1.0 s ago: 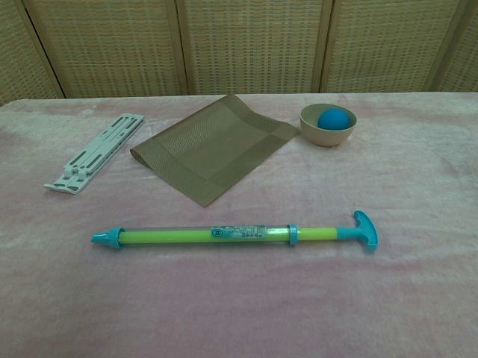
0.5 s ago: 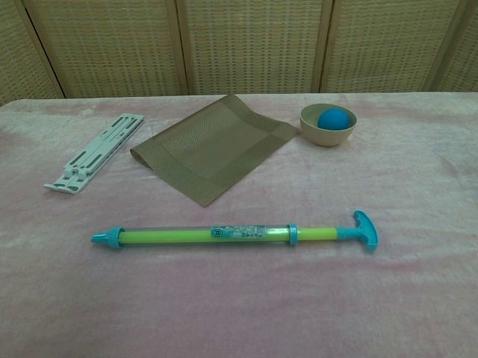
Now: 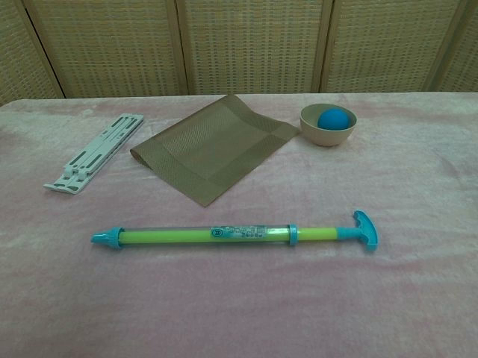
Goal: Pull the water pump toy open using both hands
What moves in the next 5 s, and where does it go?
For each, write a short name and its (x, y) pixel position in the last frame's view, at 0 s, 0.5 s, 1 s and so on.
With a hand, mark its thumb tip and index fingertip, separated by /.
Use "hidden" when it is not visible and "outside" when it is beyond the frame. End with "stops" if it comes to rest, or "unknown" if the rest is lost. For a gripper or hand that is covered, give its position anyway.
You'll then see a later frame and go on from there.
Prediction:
green and blue water pump toy: (236, 234) (236, 234) (236, 234) (236, 234) (238, 235) (243, 234) (239, 203) (246, 177) (240, 168) (236, 165) (237, 163)
left robot hand: outside outside outside outside outside outside outside outside (25, 174)/(34, 141) (88, 182)/(108, 154) (114, 184)/(128, 167)
right robot hand: outside outside (377, 241)/(367, 210) (342, 236)/(332, 213) (351, 243)/(342, 222) (357, 236)/(356, 221) (361, 200)/(360, 186) (369, 171)/(368, 156) (360, 162)/(359, 147) (355, 161)/(354, 146) (356, 162)/(356, 147)

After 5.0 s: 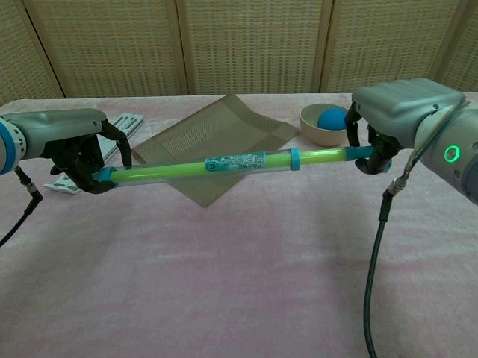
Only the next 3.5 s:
green and blue water pump toy: (237, 163) (238, 162) (229, 160) (220, 156) (218, 154) (239, 208) (245, 228) (244, 228)
left robot hand: (114, 184)/(128, 167) (114, 187)/(125, 169) (66, 189)/(78, 173) (19, 192)/(30, 174) (0, 194)/(10, 175) (0, 193)/(27, 151) (0, 195)/(24, 131) outside
right robot hand: (356, 162)/(356, 147) (359, 159)/(358, 143) (391, 151)/(391, 136) (414, 146)/(413, 130) (428, 141)/(427, 125) (452, 178)/(430, 128) (459, 189)/(428, 105) outside

